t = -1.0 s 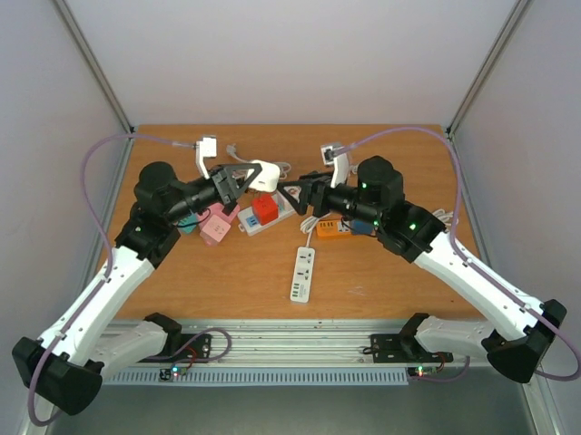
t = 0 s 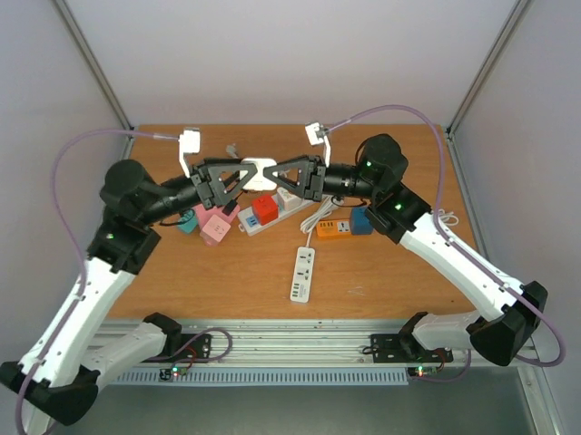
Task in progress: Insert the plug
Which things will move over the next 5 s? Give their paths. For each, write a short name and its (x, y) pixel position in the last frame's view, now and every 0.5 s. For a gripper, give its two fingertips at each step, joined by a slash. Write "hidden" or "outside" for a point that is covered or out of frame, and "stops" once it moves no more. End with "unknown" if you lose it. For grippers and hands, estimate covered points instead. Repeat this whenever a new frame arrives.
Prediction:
white plug adapter: (259, 174) (269, 205) (277, 231) (275, 233) (276, 235) (273, 233) (270, 219) (268, 197) (266, 191) (263, 194) (263, 195)
robot's left gripper: (247, 162)/(254, 168) (237, 194)/(254, 215) (260, 220)/(267, 235) (278, 236)/(281, 242) (279, 239)/(282, 245) (280, 241)/(282, 244) (272, 227)/(275, 231) (269, 201)/(272, 204) (266, 197)/(269, 200) (263, 202)/(266, 205) (264, 202)/(267, 205)
robot's right gripper: (265, 178)/(265, 174) (279, 218)/(279, 212) (281, 233)/(280, 226) (279, 234)/(278, 228) (279, 236)/(278, 230) (279, 238)/(276, 225) (296, 234)/(307, 205) (310, 227)/(330, 206) (305, 239)/(324, 218) (302, 246)/(319, 225) (302, 248)/(319, 227)

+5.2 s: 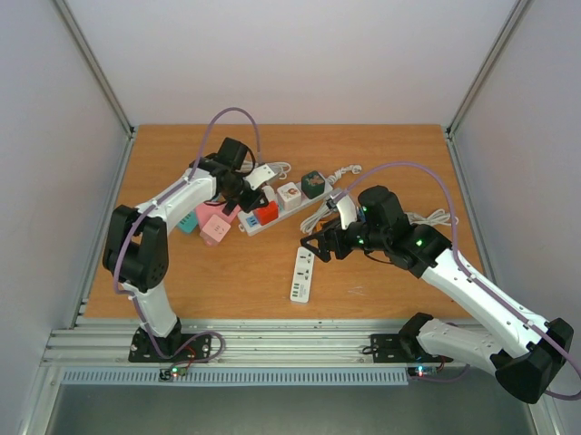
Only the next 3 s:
robot's left gripper: (263, 201)/(266, 205) (262, 202)/(265, 206) (253, 197)/(266, 210) (207, 153)/(243, 165) (161, 200)/(202, 199) (125, 216)/(168, 210) (116, 216)/(160, 211)
robot's right gripper: (302, 248)/(319, 227) (302, 249)/(319, 228) (303, 246)/(322, 225) (320, 214)/(350, 200) (352, 204)/(389, 198) (418, 200)/(464, 206) (427, 206)/(472, 214)

